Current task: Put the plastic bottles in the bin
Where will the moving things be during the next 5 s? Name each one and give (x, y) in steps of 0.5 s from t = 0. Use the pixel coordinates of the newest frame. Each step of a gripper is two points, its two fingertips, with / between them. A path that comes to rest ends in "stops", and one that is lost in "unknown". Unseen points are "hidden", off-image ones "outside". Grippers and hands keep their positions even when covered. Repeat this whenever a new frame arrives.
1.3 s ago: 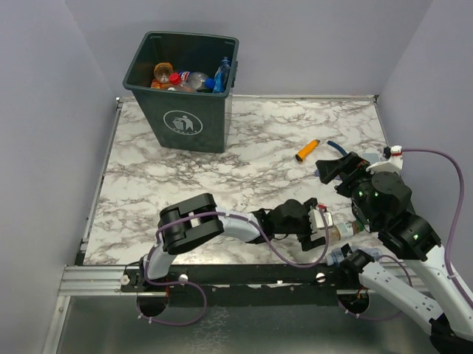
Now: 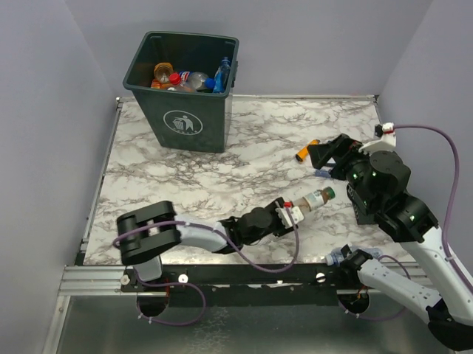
green-capped bottle with white label: (311, 202) (283, 169) (262, 145) (268, 159) (274, 174) (277, 183) (247, 109) (198, 42) (195, 54) (194, 65) (199, 66)
robot's left gripper: (289, 205)/(296, 218) (237, 157)/(251, 166) (250, 157)/(262, 167) (239, 143)/(264, 159) (264, 117)/(284, 143) (286, 148)/(292, 164) (271, 116)/(279, 125) (174, 14)/(187, 12) (177, 31)/(208, 25) (291, 179)/(305, 199) (323, 232)/(328, 255)
robot's right gripper: (310, 145)/(333, 153) (301, 137)/(320, 136) (254, 140)/(264, 133) (254, 149)/(260, 140) (261, 183)/(263, 169) (265, 190)/(266, 175) (269, 186)/(276, 160) (289, 178)/(308, 163) (309, 164)/(335, 169) (335, 141)/(358, 153) (345, 143)/(366, 155)

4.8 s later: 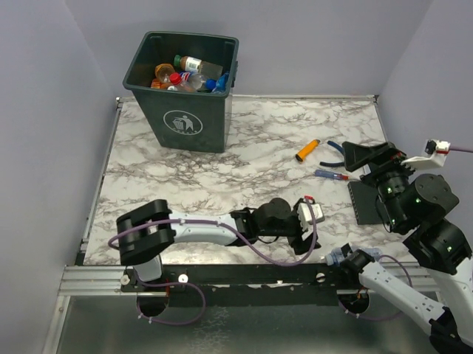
clear crumpled water bottle: (354, 255) (354, 255) (354, 255) (354, 255) (348, 248) (303, 193) (254, 150) (252, 147) (265, 86) (243, 31) (213, 51)
robot's left gripper: (314, 223)/(320, 245) (333, 234)/(338, 257) (333, 239)/(336, 262) (330, 251)/(331, 268) (327, 254)/(328, 262) (279, 199)/(285, 206) (240, 175)/(248, 180) (239, 172)/(248, 176) (207, 158)/(235, 168) (195, 170)/(223, 176) (193, 175)/(221, 180)
robot's right gripper: (345, 141)/(367, 153) (345, 145)/(366, 156) (344, 147)/(366, 158) (344, 147)/(365, 158) (341, 148)/(363, 159) (319, 145)/(342, 152) (277, 138)/(296, 141) (251, 135)/(256, 136) (262, 76)/(265, 76) (238, 17)/(242, 16) (206, 35)/(225, 30)

